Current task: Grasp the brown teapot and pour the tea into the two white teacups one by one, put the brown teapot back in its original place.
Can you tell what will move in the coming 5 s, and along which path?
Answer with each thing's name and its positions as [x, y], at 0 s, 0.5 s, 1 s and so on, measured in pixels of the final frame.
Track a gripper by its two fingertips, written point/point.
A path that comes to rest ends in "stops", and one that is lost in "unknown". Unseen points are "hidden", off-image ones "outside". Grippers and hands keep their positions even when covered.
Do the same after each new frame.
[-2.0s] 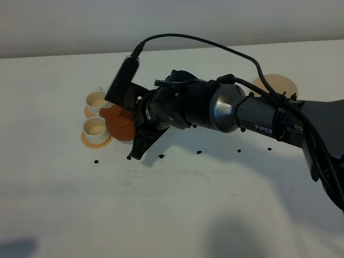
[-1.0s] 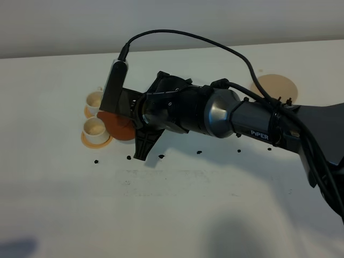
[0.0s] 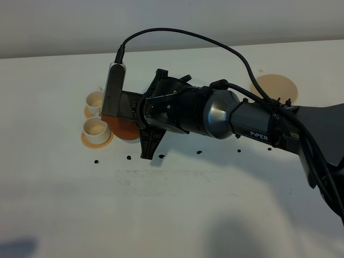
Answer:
brown teapot: [123, 122] [122, 120] [121, 117] [121, 114] [122, 112] [122, 111] [121, 108] [118, 106] [116, 106] [116, 105] [116, 102]
black robot gripper: [142, 127]/[144, 122] [140, 125]/[142, 119] [140, 122]/[141, 116] [141, 119]/[141, 114] [141, 117]/[141, 111] [141, 114]/[141, 109] [140, 112]/[140, 107] [137, 110]/[137, 104] [135, 109]/[135, 104] [135, 108]/[135, 102] [135, 105]/[134, 100]

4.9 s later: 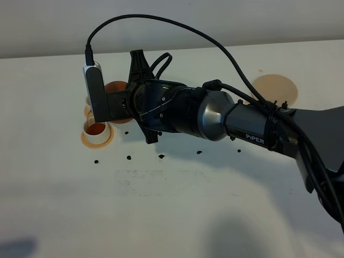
brown teapot: [116, 103] [116, 102] [116, 100] [116, 99] [116, 99] [116, 99] [116, 102] [116, 104] [118, 90] [126, 89] [131, 108]
black robot gripper: [135, 105]/[134, 100] [135, 104]/[134, 99] [135, 102]/[134, 97] [135, 102]/[134, 96] [135, 102]/[134, 96] [135, 102]/[134, 96] [135, 105]/[135, 99] [134, 110]/[135, 104] [135, 98]/[138, 93] [143, 99]/[147, 94] [147, 119]/[151, 115]

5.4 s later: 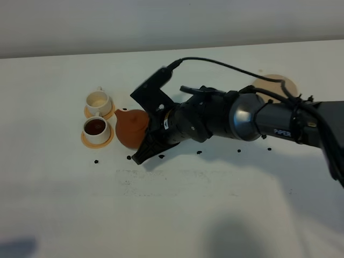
brown teapot: [134, 128] [132, 122] [127, 102] [123, 83] [116, 73] [120, 87] [116, 95] [117, 90] [119, 85] [116, 82] [116, 78]
black robot gripper: [148, 140]/[153, 136] [147, 134]/[151, 129] [144, 112]/[148, 108] [140, 92]/[144, 87] [134, 81]/[138, 76] [138, 92]/[141, 87] [135, 98]/[137, 93] [137, 92]/[138, 87] [139, 86]/[139, 81] [137, 82]/[136, 77] [136, 77]/[135, 72]

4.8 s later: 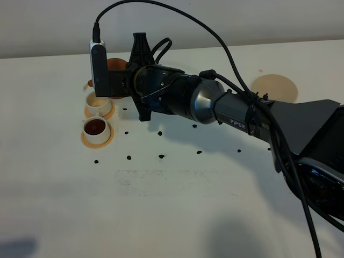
brown teapot: [114, 79] [118, 75] [120, 74] [120, 74] [120, 73] [120, 71] [120, 70] [120, 69] [119, 69] [117, 69] [115, 66]
black robot gripper: [135, 79]/[134, 74] [138, 74]/[138, 69] [139, 73]/[138, 67] [140, 72]/[139, 67] [139, 71]/[138, 66] [139, 69]/[138, 64] [139, 67]/[137, 62] [139, 67]/[136, 62] [137, 66]/[135, 61] [136, 65]/[134, 61] [134, 62]/[132, 57]

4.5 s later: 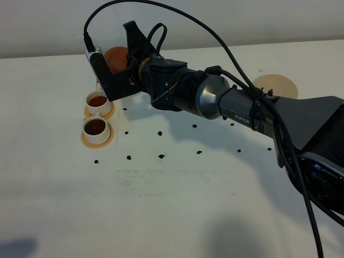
brown teapot: [117, 69] [115, 66] [114, 64] [114, 63] [114, 62] [113, 62] [113, 62] [113, 65] [124, 67] [133, 72] [137, 89]
black robot gripper: [136, 66]/[134, 61] [134, 62]/[132, 58] [133, 61]/[131, 56] [133, 60]/[130, 55] [132, 59]/[130, 54] [132, 59]/[129, 54] [132, 59]/[130, 54] [134, 63]/[133, 58] [144, 73]/[146, 68] [150, 81]/[153, 77] [152, 98]/[156, 94]

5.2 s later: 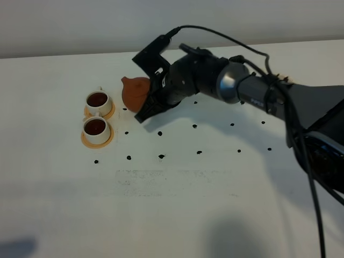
brown teapot: [139, 95] [202, 34] [275, 48] [272, 65] [268, 81] [269, 81] [270, 83] [272, 85] stops
black robot gripper: [153, 103]/[157, 99] [216, 47]/[221, 44] [284, 64]/[290, 62] [281, 81]/[287, 80] [276, 97]/[282, 96] [278, 97]/[284, 96] [278, 99]/[284, 98] [277, 103]/[292, 98] outside outside outside

